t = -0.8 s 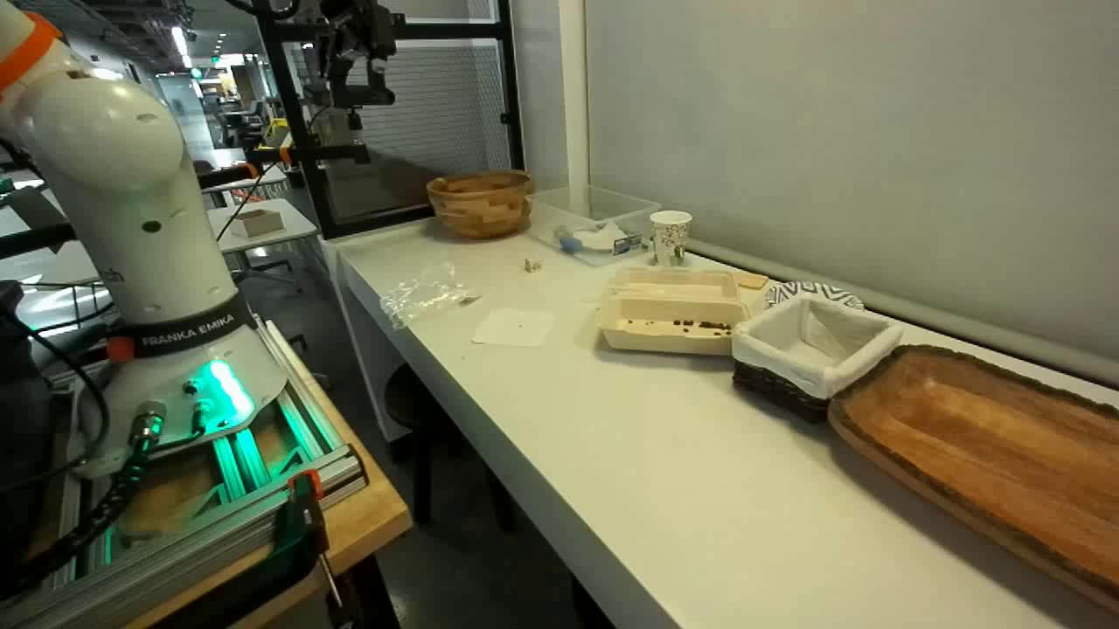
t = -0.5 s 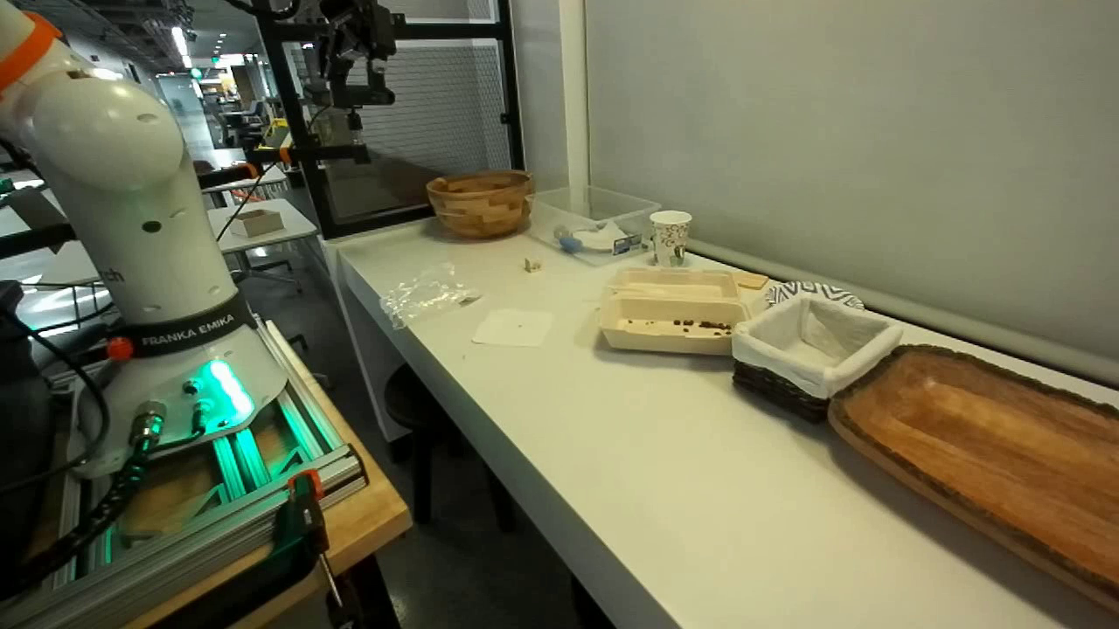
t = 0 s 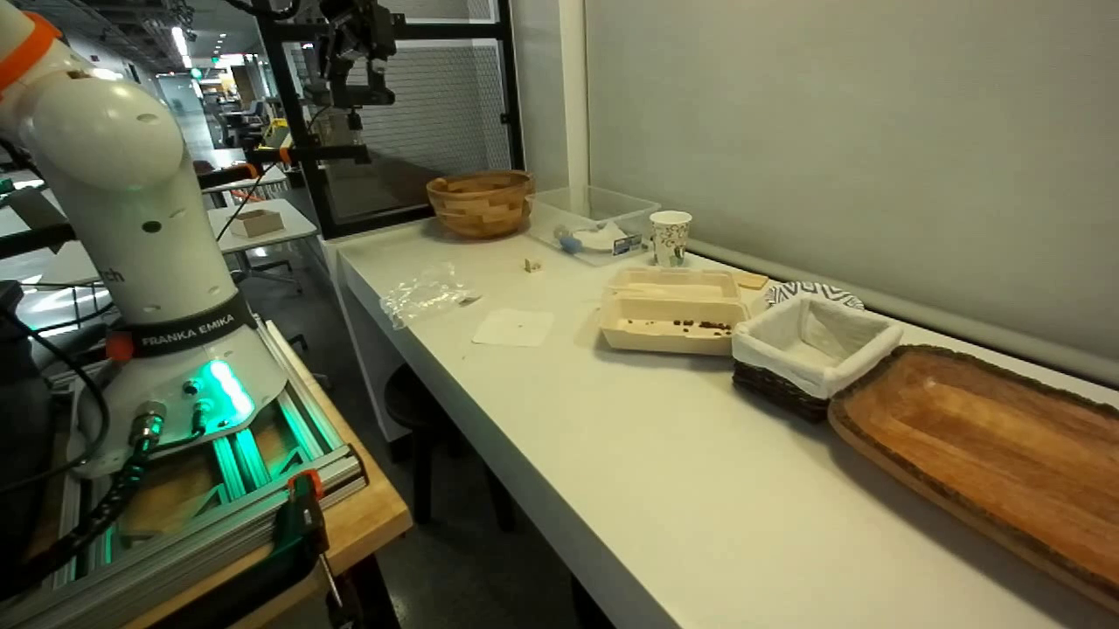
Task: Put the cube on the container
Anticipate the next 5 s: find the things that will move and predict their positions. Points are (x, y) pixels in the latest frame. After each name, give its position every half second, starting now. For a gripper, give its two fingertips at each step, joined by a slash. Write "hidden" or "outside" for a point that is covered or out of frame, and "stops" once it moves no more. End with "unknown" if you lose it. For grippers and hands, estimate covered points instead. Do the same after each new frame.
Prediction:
gripper: (379, 92)/(344, 108) (376, 102)/(352, 117) (409, 151)/(403, 156) (476, 180)/(472, 173) (486, 178)/(478, 172) (510, 195)/(491, 185) (515, 226)/(493, 212) (534, 241)/(514, 227) (532, 251)/(521, 243) (535, 256)/(521, 245) (537, 260)/(524, 250)

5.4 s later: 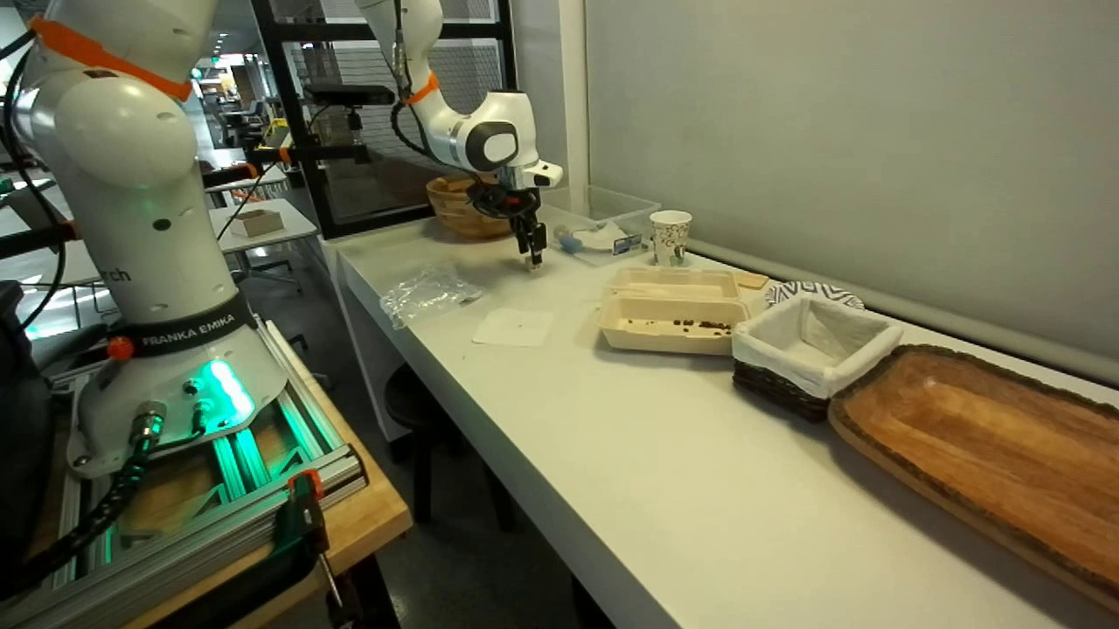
small wooden cube: (532, 266) (540, 237) (549, 208) (557, 189) (566, 190) (582, 200) (596, 208) (598, 212) stops
gripper: (537, 262)/(524, 252) (539, 261)/(533, 256) (542, 217)/(537, 212) (559, 179)/(557, 175) (569, 184)/(567, 180) (588, 192)/(586, 186) (598, 201)/(596, 196) (602, 209)/(600, 204) stops

